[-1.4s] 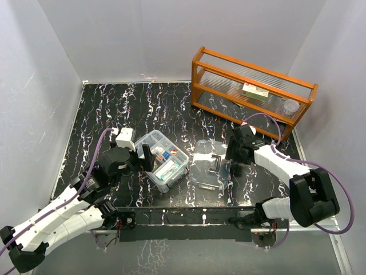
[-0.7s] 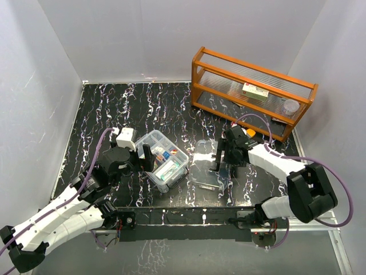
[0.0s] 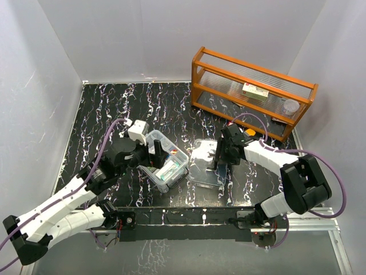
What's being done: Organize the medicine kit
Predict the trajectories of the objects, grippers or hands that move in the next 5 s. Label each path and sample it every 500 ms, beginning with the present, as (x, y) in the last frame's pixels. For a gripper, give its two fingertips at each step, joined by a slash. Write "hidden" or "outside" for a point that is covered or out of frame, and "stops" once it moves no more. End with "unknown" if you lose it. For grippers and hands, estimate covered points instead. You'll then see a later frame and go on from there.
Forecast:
clear lid with black handle: (209, 163) (213, 158) (218, 154) (221, 150) (218, 148) (212, 141) (192, 128) (172, 115) (170, 115) (170, 117) (169, 137)
robot's left gripper: (148, 147)/(168, 153) (163, 147)/(182, 152) (177, 147)/(195, 150) (195, 150)/(211, 150) (202, 152)/(205, 152) (198, 144)/(200, 144) (169, 127)/(171, 125) (164, 125)/(165, 122) (163, 125)/(164, 122) (161, 128)/(162, 124) (142, 142)/(151, 128)
robot's right gripper: (216, 161)/(227, 163) (222, 155)/(233, 158) (228, 156)/(239, 159) (231, 149)/(242, 152) (226, 150)/(237, 153) (223, 145)/(237, 150) (206, 140)/(215, 145) (202, 124)/(204, 133) (199, 122)/(201, 131) (195, 124)/(195, 127) (193, 130)/(193, 133)

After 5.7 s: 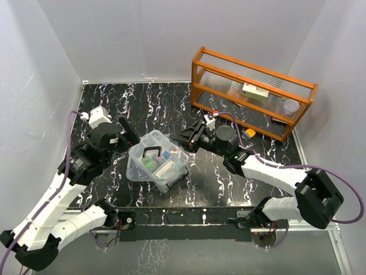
clear plastic medicine box: (162, 161) (162, 161) (162, 161) (162, 161) (162, 161) (163, 161) (163, 162) (165, 162) (168, 162) (169, 159) (169, 157)
clear lid with black handle: (157, 158) (154, 142) (160, 149) (160, 152) (160, 153) (160, 155) (162, 157) (164, 157) (167, 156) (169, 153) (169, 152)
robot's left gripper: (116, 141)/(136, 132) (121, 135)/(141, 126) (122, 141)/(141, 132) (124, 143)/(142, 136) (128, 145)/(145, 139) (133, 146)/(149, 144) (139, 146)/(152, 147) (139, 147)/(151, 147) (141, 151)/(149, 149) (143, 151)/(149, 146) (138, 149)/(151, 143)
robot's right gripper: (170, 135)/(171, 138) (172, 122)/(173, 125) (179, 133)/(180, 136) (180, 134)/(181, 138) (184, 141)/(186, 146) (191, 147)/(194, 153) (187, 157)/(195, 162) (187, 162)/(198, 166) (189, 162)/(195, 165) (190, 147)/(196, 149) (193, 141)/(205, 143)

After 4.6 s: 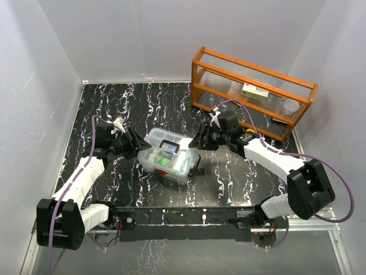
robot's left gripper: (143, 152)/(151, 146) (136, 148)/(150, 142) (139, 148)/(153, 143) (144, 145)/(153, 141) stops
robot's right gripper: (189, 145)/(196, 147) (195, 145)/(208, 148) (193, 148)/(203, 152) (194, 148)/(201, 152) (194, 153)/(206, 160) (190, 154)/(198, 162) (193, 155)/(198, 160) (194, 156)/(200, 160) (196, 158)/(199, 161) (195, 156)/(198, 159) (194, 157)/(197, 159)

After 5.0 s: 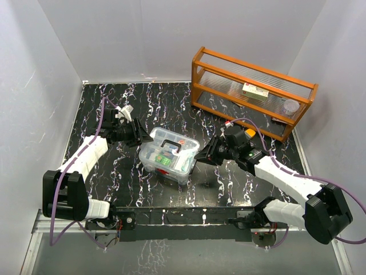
clear plastic medicine box: (169, 156) (169, 156) (170, 156) (173, 157) (181, 160) (193, 164) stops
clear lid with black handle: (169, 151) (169, 151) (170, 151) (173, 152) (181, 154) (193, 158) stops
robot's left gripper: (146, 143)/(152, 140) (147, 143)/(152, 140) (147, 143)/(152, 140) (149, 144)/(154, 142) (158, 150)/(161, 147) (166, 153)/(171, 150) (155, 153)/(169, 147) (161, 159)/(172, 152) (164, 162)/(173, 154) (163, 162)/(170, 158) (163, 161)/(168, 159)
robot's right gripper: (194, 157)/(197, 159) (191, 156)/(197, 159) (190, 156)/(195, 158) (189, 148)/(200, 151) (189, 144)/(200, 144) (180, 152)/(191, 147) (179, 158)/(191, 150) (177, 158)/(190, 150) (177, 157)/(189, 150) stops

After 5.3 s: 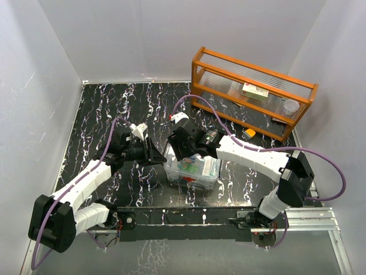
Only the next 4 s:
clear plastic medicine box: (193, 164) (193, 164) (193, 164) (193, 164) (192, 164) (190, 162) (184, 153) (182, 148) (182, 148)
clear lid with black handle: (193, 158) (193, 158) (193, 158) (193, 158) (193, 158) (191, 156) (185, 147) (182, 143) (182, 143)
robot's left gripper: (162, 162)/(166, 160) (163, 161)/(168, 160) (165, 161)/(168, 161) (161, 159)/(168, 159) (161, 156)/(170, 155) (163, 152)/(169, 152) (157, 142)/(164, 140) (146, 136)/(163, 135) (114, 133)/(137, 133)
robot's right gripper: (177, 155)/(188, 150) (177, 155)/(187, 150) (177, 155)/(187, 150) (177, 153)/(188, 148) (208, 147)/(227, 149) (208, 156)/(220, 159) (201, 142)/(212, 145) (204, 135)/(221, 137) (236, 132)/(258, 135)

